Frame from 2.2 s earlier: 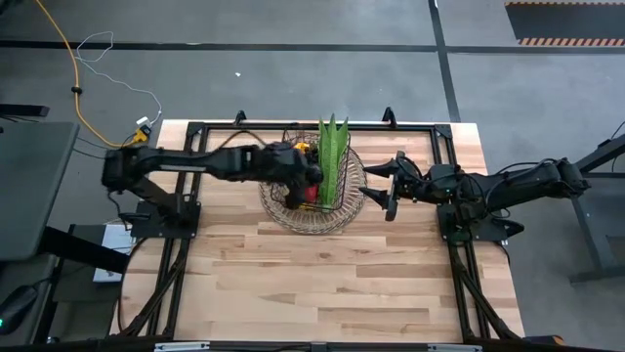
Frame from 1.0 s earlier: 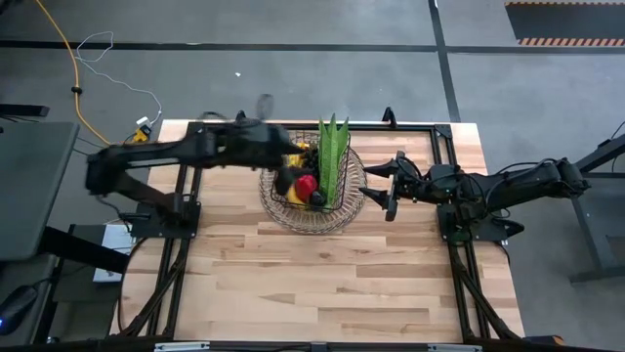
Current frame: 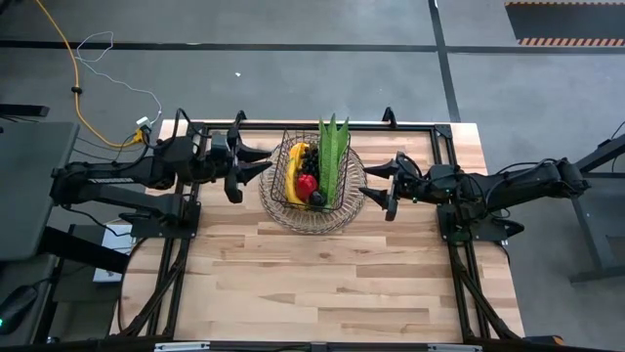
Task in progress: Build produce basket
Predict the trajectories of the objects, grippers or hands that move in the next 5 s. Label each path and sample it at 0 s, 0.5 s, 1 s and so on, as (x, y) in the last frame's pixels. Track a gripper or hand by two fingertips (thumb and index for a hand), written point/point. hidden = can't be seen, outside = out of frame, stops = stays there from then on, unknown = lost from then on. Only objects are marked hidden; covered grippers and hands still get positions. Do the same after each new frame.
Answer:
robot's left gripper: (271, 154)/(272, 162) (271, 165)/(271, 165) (270, 172)/(270, 172) (250, 174)/(250, 174) (239, 185)/(239, 185) (241, 194)/(241, 194) (247, 199)/(247, 199) stops
robot's right gripper: (359, 188)/(362, 171) (359, 188)/(362, 171) (359, 188)/(362, 171) (359, 188)/(362, 171) (359, 188)/(362, 171) (359, 189)/(362, 171) (359, 189)/(362, 171) (359, 189)/(362, 172) (362, 184)/(366, 169) (385, 175)/(384, 160) (390, 190)/(388, 173)

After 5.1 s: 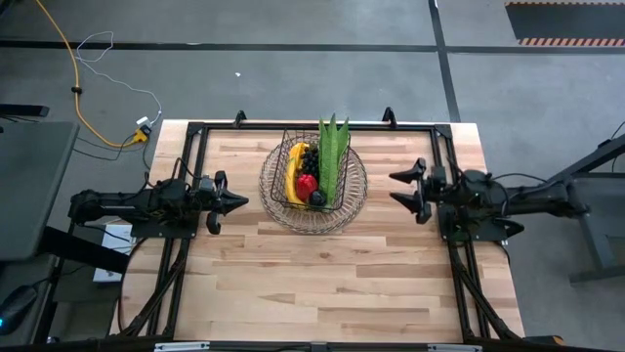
robot's right gripper: (390, 194)/(388, 176) (396, 199)/(396, 182) (392, 208)/(393, 190) (393, 213)/(392, 194) (394, 218)/(391, 199) (392, 209)/(392, 191) (393, 210)/(392, 192) (393, 210)/(391, 194) (392, 205)/(392, 199) stops

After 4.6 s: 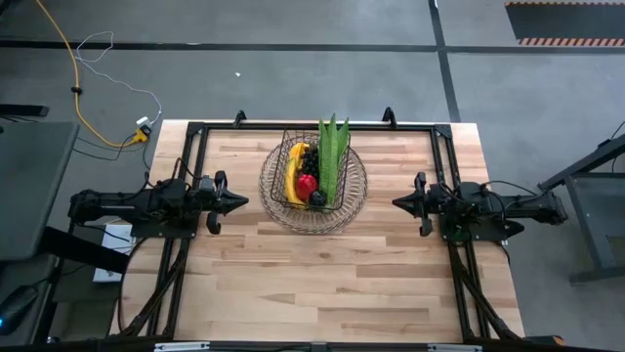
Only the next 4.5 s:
human hand: outside outside outside outside (0, 298)/(19, 285) (0, 304)/(16, 292) (0, 311)/(13, 300) stops

